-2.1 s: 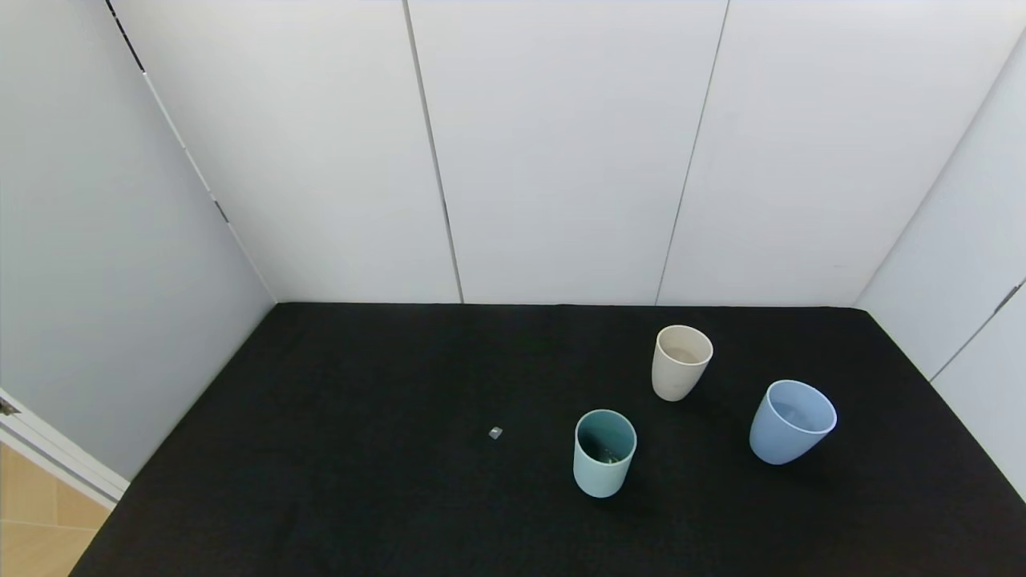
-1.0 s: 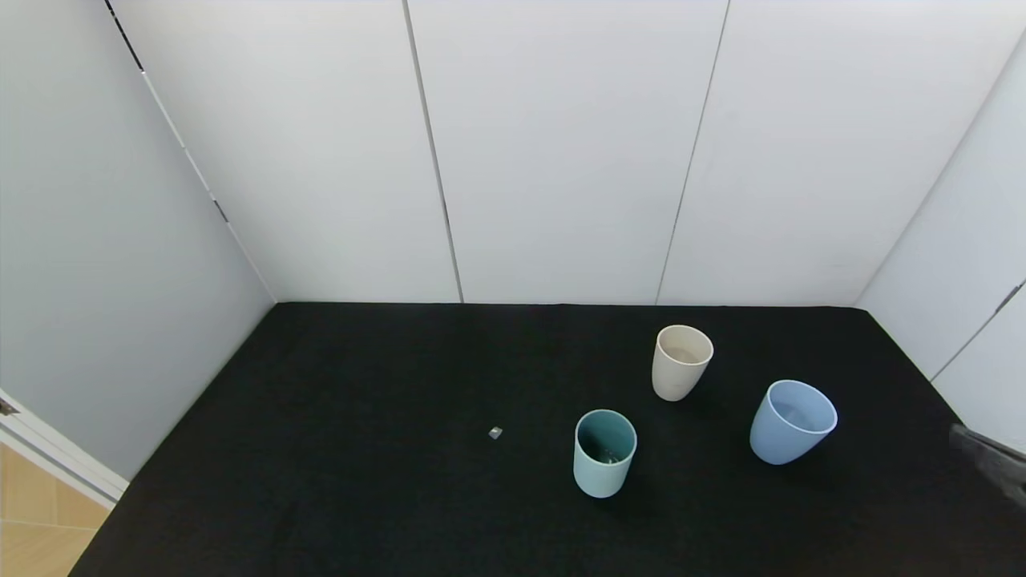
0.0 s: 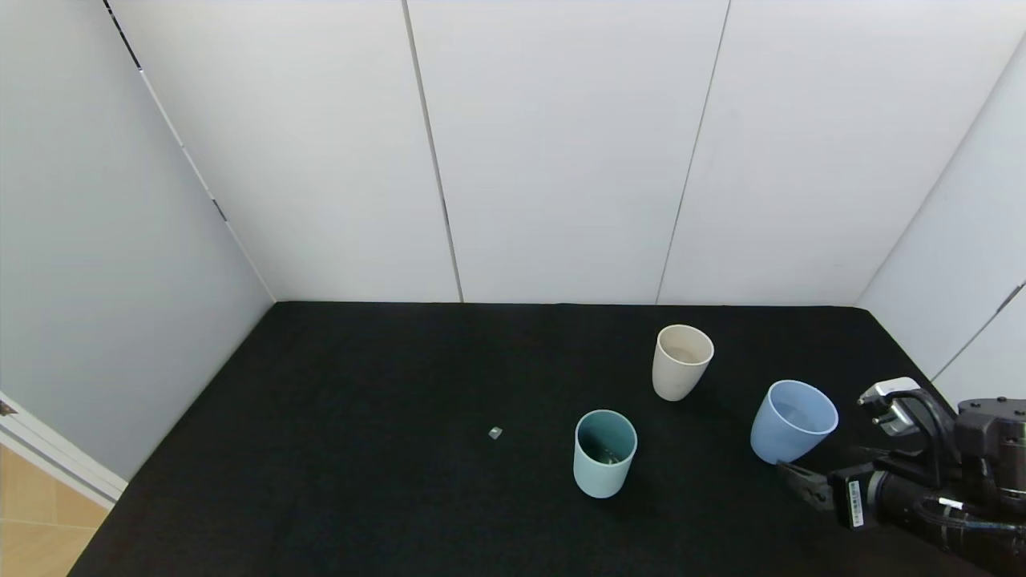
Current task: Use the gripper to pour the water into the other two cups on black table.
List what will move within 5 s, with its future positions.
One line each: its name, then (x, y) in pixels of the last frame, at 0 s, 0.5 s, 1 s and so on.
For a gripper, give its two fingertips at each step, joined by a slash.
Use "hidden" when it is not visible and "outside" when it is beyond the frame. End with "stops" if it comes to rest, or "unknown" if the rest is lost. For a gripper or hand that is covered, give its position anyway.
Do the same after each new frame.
light blue cup: (790, 422) (787, 418) (786, 417) (787, 417) (787, 417) (788, 415) (789, 383) (784, 344) (770, 326) (751, 317) (735, 311)
robot's right gripper: (783, 467)/(852, 452) (753, 457)/(818, 442) (753, 448)/(817, 436) (754, 420)/(818, 410) (758, 413)/(807, 406) (758, 414)/(807, 405) (760, 377)/(808, 366) (757, 341)/(804, 324) (748, 322)/(791, 296) (734, 318)/(772, 284) (720, 325)/(751, 286)

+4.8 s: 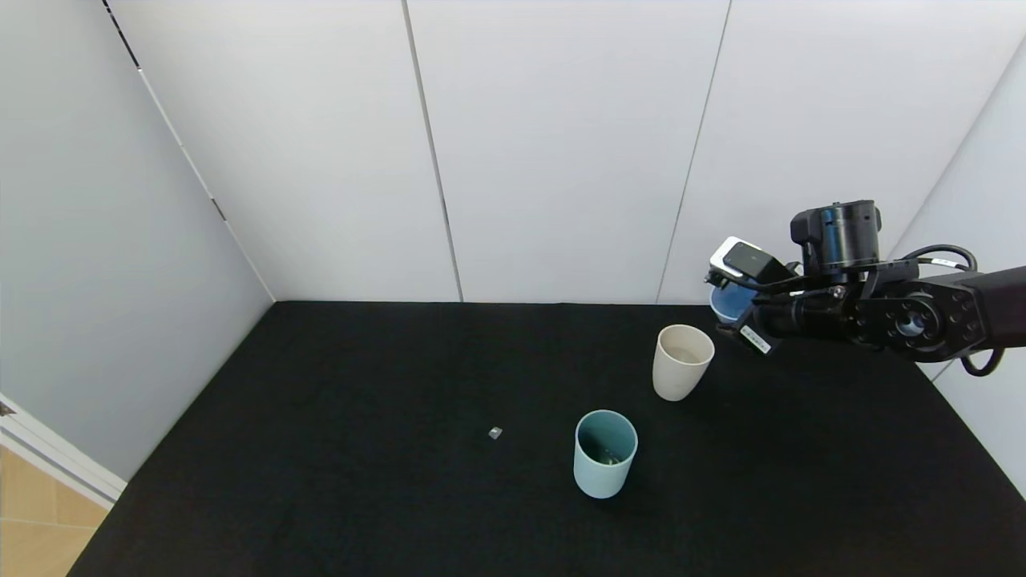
light blue cup: (739, 313) (729, 309) (728, 305) (727, 301) (723, 299) (717, 300) (719, 302) (722, 303) (724, 306) (728, 310) (732, 313)
robot's right gripper: (724, 324)/(758, 286) (717, 327)/(745, 285) (724, 324)/(747, 279) (727, 321)/(746, 275) (729, 321)/(741, 273) (720, 321)/(730, 273) (719, 324)/(728, 275) (721, 327)/(731, 278) (719, 328)/(745, 284) (715, 314)/(752, 273) (713, 328)/(756, 286)

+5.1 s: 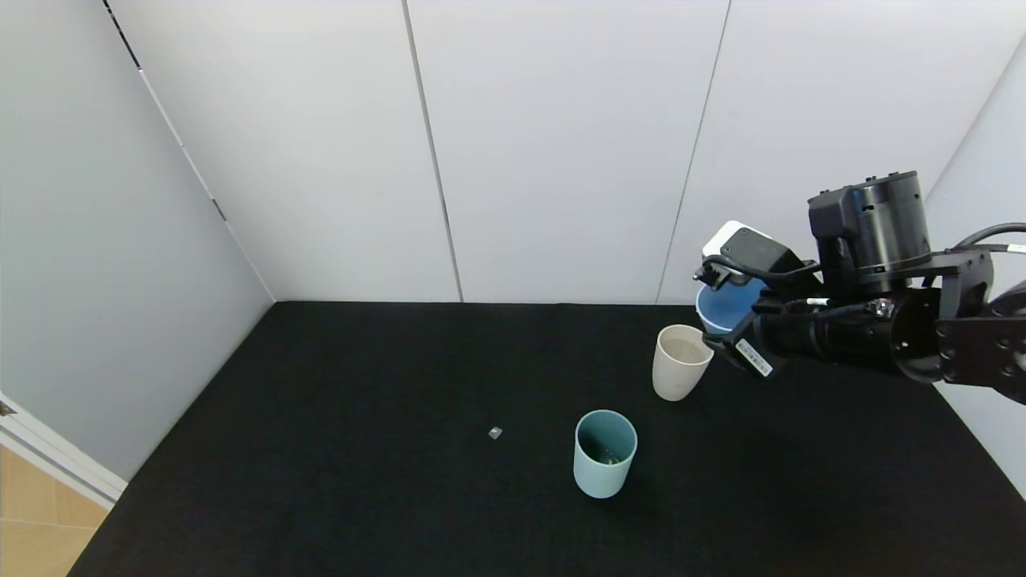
light blue cup: (733, 314) (713, 352) (684, 377) (674, 378) (662, 391) (657, 399) (652, 406) stops
robot's right gripper: (711, 336)/(754, 292) (699, 374)/(737, 327) (671, 396)/(700, 344) (664, 399)/(683, 342) (663, 416)/(674, 354) (660, 426)/(665, 363) (663, 422)/(661, 360) (657, 421)/(650, 359) (653, 413)/(642, 352) stops

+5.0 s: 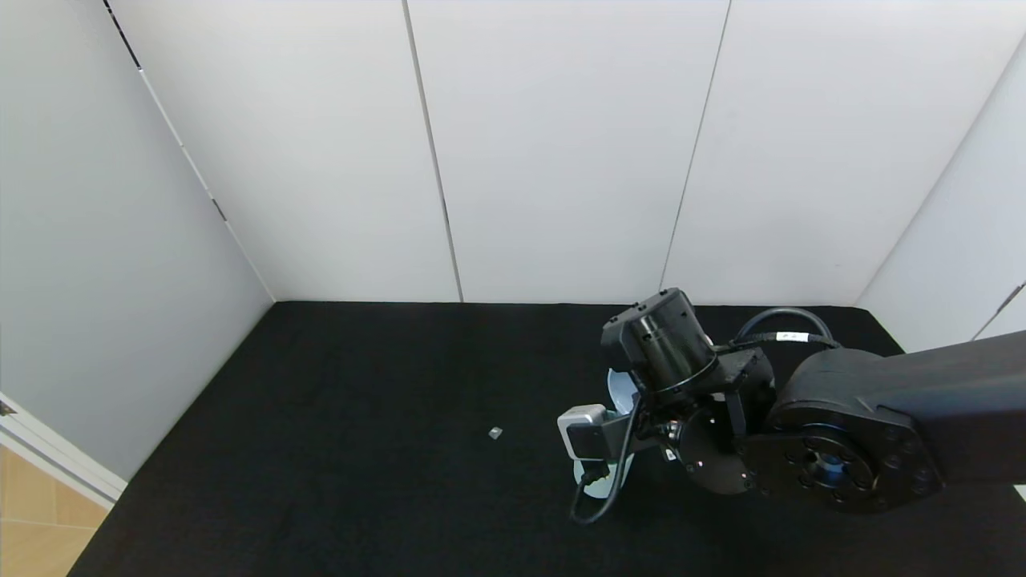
light blue cup: (644, 406) (643, 400) (649, 393) (698, 386) (776, 364) (823, 365) (807, 389) (792, 408) (786, 421) (783, 430) (784, 430)
robot's right gripper: (659, 408)/(640, 350) (653, 411)/(642, 350) (639, 421)/(651, 358) (684, 412)/(715, 358) (742, 371)/(787, 340) (792, 368)/(837, 345) (777, 388)/(821, 370) (762, 417)/(802, 400) (755, 429)/(794, 412) (750, 434)/(794, 414) (753, 426)/(803, 404)

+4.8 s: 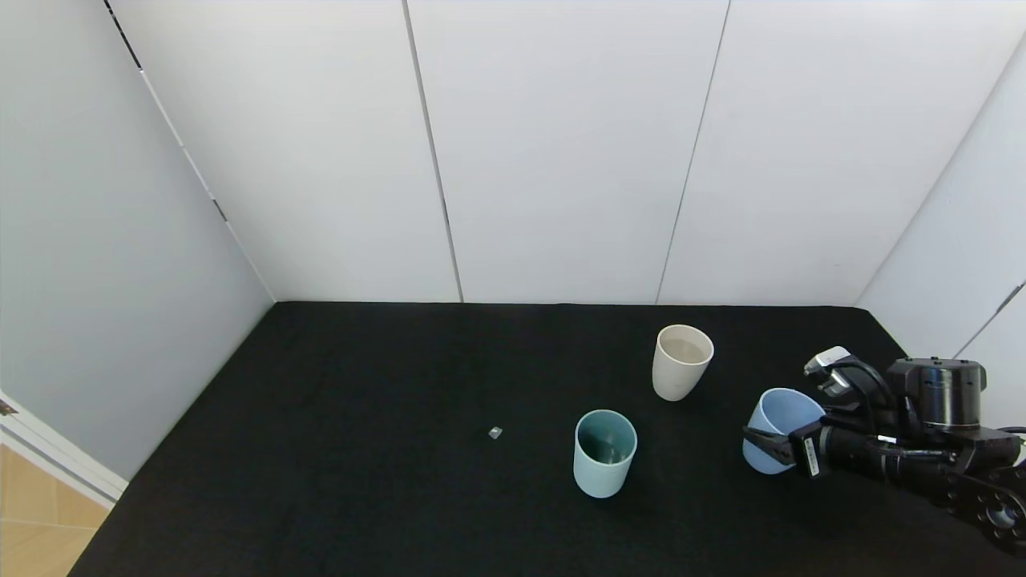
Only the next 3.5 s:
robot's right gripper: (751, 432)/(799, 410) (759, 414)/(812, 391) (780, 398)/(838, 373) (842, 421)/(913, 396) (949, 501)/outside outside outside outside

